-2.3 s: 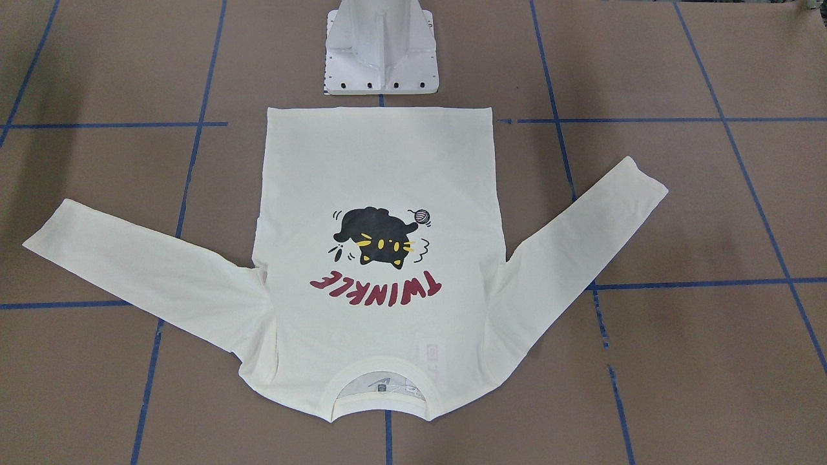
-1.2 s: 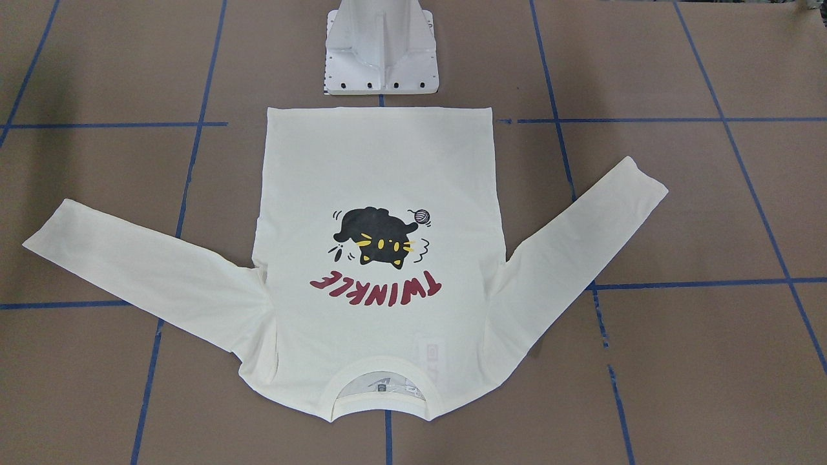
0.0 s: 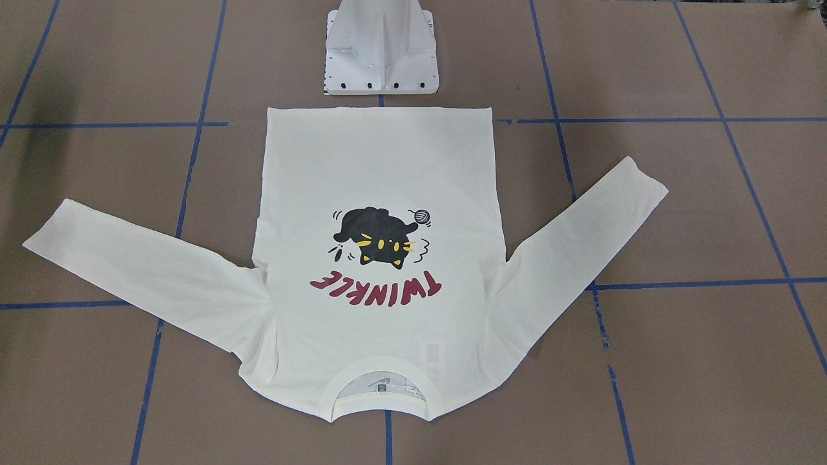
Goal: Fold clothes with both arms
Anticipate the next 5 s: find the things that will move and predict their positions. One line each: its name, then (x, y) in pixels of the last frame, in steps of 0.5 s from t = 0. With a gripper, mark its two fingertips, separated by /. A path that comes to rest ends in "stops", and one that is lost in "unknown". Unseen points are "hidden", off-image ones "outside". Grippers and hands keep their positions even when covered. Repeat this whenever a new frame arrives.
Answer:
robot's right gripper: outside (4, 231)/outside (38, 235)/(9, 241) (41, 240)/(15, 244) (41, 241)/(17, 245) (43, 243)/(20, 247) (34, 248)/(32, 248) (34, 249)/(34, 249) (38, 241)/(38, 241) (67, 246)/(67, 246) (161, 260)/(161, 260)

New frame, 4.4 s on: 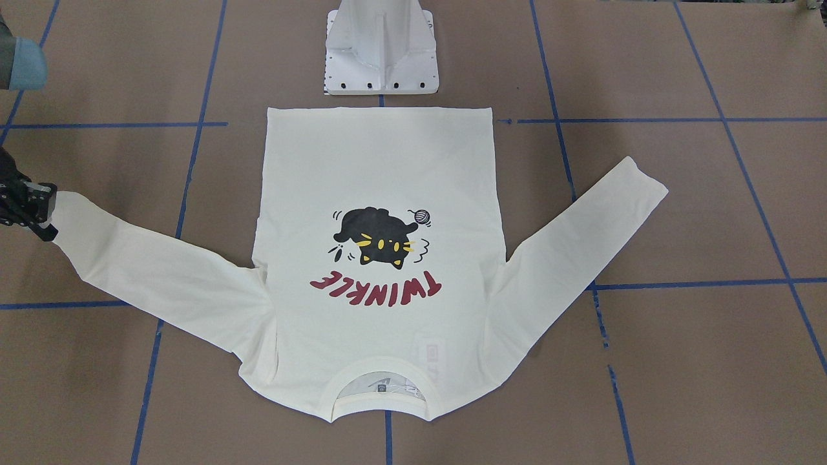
cream long-sleeve shirt: (375, 265) (387, 265) (399, 266) (405, 265) stops
robot's left gripper: outside outside outside outside outside outside outside outside/(805, 136) (744, 174)/(697, 153) (681, 171)/(639, 152) (653, 166)/(616, 150)
robot's right gripper: (53, 238)/(53, 238) (125, 260)/(125, 260) (267, 262)/(267, 262) (415, 273)/(414, 273) (475, 275)/(474, 275) (503, 271)/(492, 270) (518, 280)/(463, 272) (418, 308)/(351, 303) (231, 286)/(160, 298) (88, 253)/(16, 276) (54, 232)/outside

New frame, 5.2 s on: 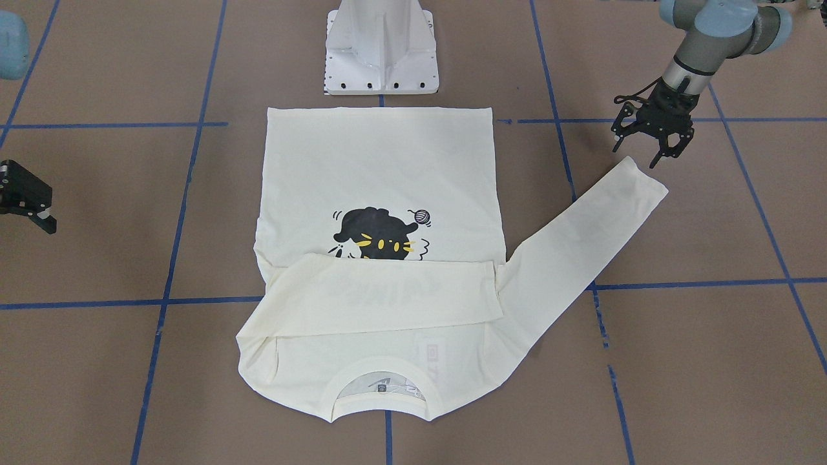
cream long-sleeve shirt: (406, 264) (406, 264) (406, 264) (406, 265) (397, 267) (388, 268) (382, 267) stops
robot's left gripper: (650, 167)/(615, 152) (640, 168)/(622, 160) (630, 167)/(630, 166) (623, 179)/(623, 179) (586, 226)/(586, 226) (487, 248)/(486, 248) (336, 269)/(335, 269) (291, 266)/(290, 266) (281, 258)/(259, 252) (324, 249)/(272, 230) (418, 217)/(369, 194)
robot's right gripper: (52, 229)/outside (50, 225)/outside (49, 225)/outside (44, 226)/outside (37, 226)/outside (26, 226)/outside (18, 227)/outside (16, 227)/outside (16, 228)/outside (39, 227)/outside (136, 221)/(76, 234)

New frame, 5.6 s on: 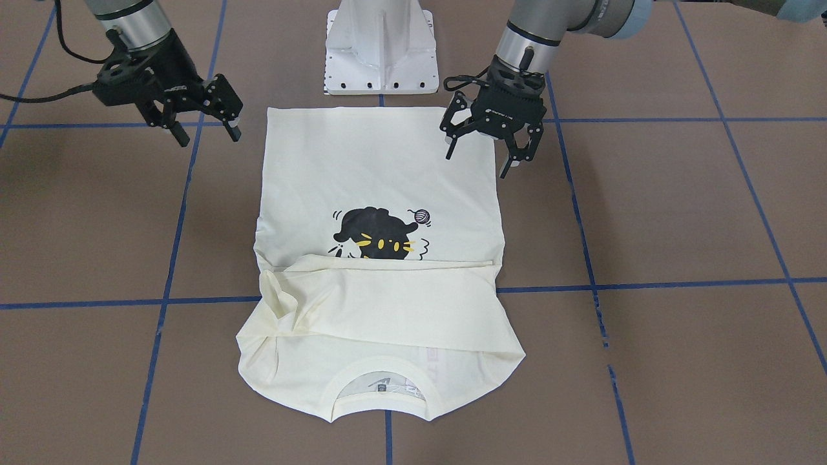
robot's left gripper: (498, 176)/(450, 158) (501, 137)/(461, 125) (498, 120)/(479, 119) (495, 113)/(479, 112) (494, 111)/(479, 111) (492, 112)/(481, 111) (489, 112)/(484, 112) (489, 111)/(488, 111) (483, 103)/(482, 103) (477, 99)/(477, 99) (477, 97)/(476, 97)
robot's right gripper: (237, 141)/(189, 145) (269, 99)/(230, 102) (259, 90)/(226, 93) (259, 89)/(226, 92) (259, 89)/(226, 92) (259, 90)/(226, 93) (259, 90)/(226, 93) (258, 96)/(226, 97) (261, 102)/(238, 98) (277, 100)/(254, 93) (287, 108)/(263, 101)

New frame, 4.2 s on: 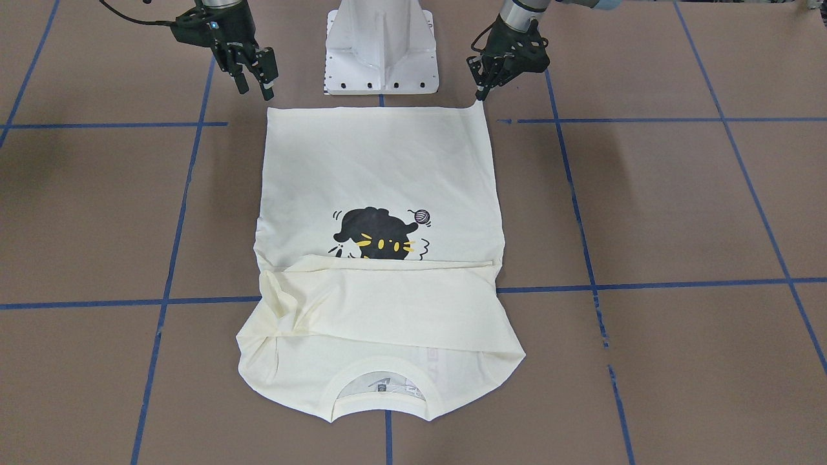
cream long-sleeve shirt: (380, 266) (380, 266) (380, 266) (380, 266) (380, 266) (380, 266) (383, 232) (387, 190) (390, 175) (394, 204) (397, 233)
robot's left gripper: (479, 100)/(479, 100) (477, 98)/(476, 98) (477, 97)/(476, 97) (477, 97)/(476, 97) (477, 97)/(476, 97) (477, 97)/(476, 97) (474, 84)/(474, 84) outside (504, 9)/(503, 9) (515, 95)/(514, 95) (534, 168)/(534, 168)
robot's right gripper: (269, 100)/(246, 94) (284, 104)/(261, 97) (285, 112)/(263, 105) (283, 116)/(261, 109) (281, 117)/(262, 111) (273, 116)/(271, 116) (270, 106)/(269, 106) (252, 36)/(251, 36) (256, 38)/(255, 38) (264, 103)/(263, 102) (264, 199)/(263, 198)

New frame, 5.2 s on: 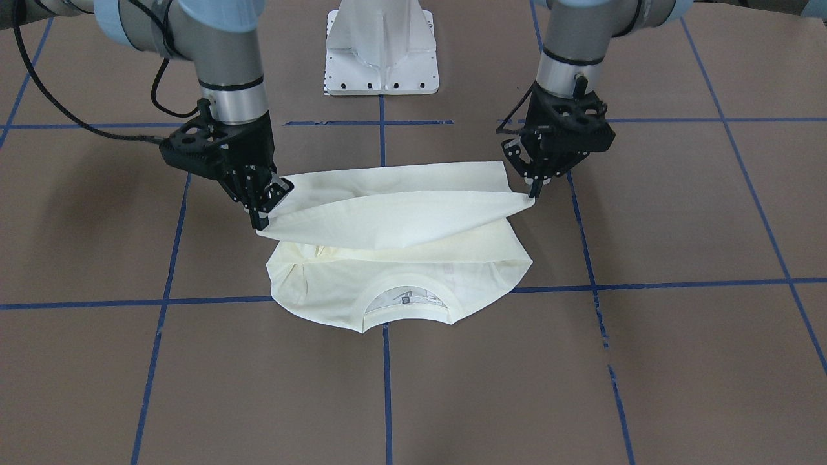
robot's left gripper: (532, 195)/(532, 195) (531, 251)/(531, 251) (533, 257)/(533, 257) (534, 257)/(531, 257) (545, 240)/(508, 236) (542, 194)/(502, 186) (509, 174)/(488, 171) (505, 170)/(485, 167) (502, 169)/(484, 166) (496, 167)/(496, 167) (526, 178)/(526, 178)
robot's right gripper: (262, 227)/(261, 226) (260, 284)/(259, 283) (260, 294)/(259, 293) (262, 293)/(259, 292) (276, 279)/(242, 273) (269, 264)/(218, 260) stops

